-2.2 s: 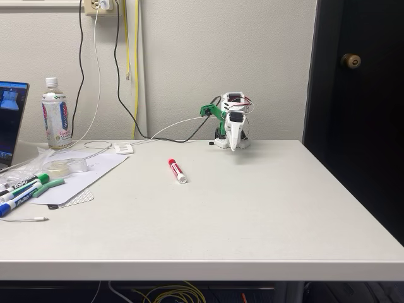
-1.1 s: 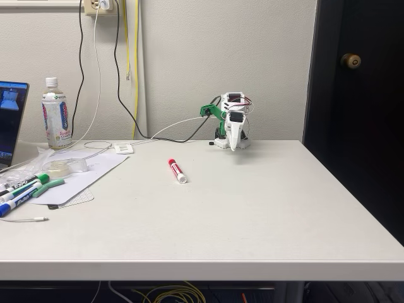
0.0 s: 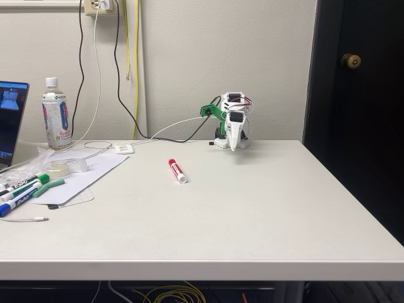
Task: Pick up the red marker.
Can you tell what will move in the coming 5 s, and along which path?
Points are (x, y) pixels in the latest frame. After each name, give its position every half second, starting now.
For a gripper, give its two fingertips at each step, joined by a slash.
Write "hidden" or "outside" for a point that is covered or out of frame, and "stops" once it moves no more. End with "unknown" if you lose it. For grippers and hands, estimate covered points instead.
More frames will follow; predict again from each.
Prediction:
white robot gripper: (233, 151)/(234, 149) (233, 151)/(234, 149) (233, 151)/(234, 149) (232, 146)/(233, 145) (227, 140)/(228, 139) (206, 134)/(208, 133) (186, 128)/(187, 128) (176, 134)/(178, 134) (171, 142)/(175, 142) (168, 149)/(174, 150) (168, 159)/(179, 158)

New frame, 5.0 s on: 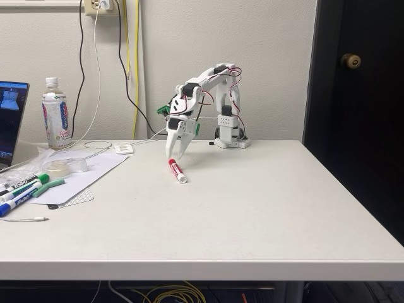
white robot gripper: (168, 159)/(179, 158) (166, 163)/(181, 163) (165, 168)/(184, 165) (165, 170)/(185, 167) (162, 167)/(183, 166) (160, 166)/(182, 166) (160, 168)/(184, 169) (164, 170)/(184, 169) (169, 172)/(184, 170) (174, 172)/(184, 169) (175, 171)/(184, 169)

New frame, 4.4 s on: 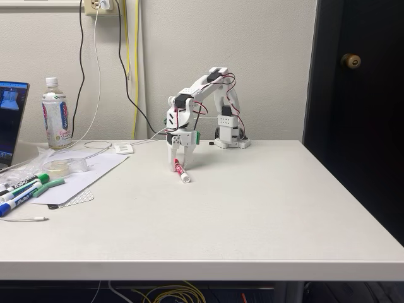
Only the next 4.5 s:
red marker: (181, 170) (182, 170) (184, 170) (186, 163) (188, 156) (194, 144) (210, 125) (228, 105) (240, 95) (247, 89)
white robot gripper: (174, 172)/(184, 169) (175, 171)/(184, 169) (176, 171)/(184, 169) (179, 164)/(186, 162) (182, 155)/(189, 154) (189, 142)/(196, 142) (204, 123)/(211, 123) (222, 103)/(228, 104) (236, 92)/(238, 96) (244, 85)/(243, 92)

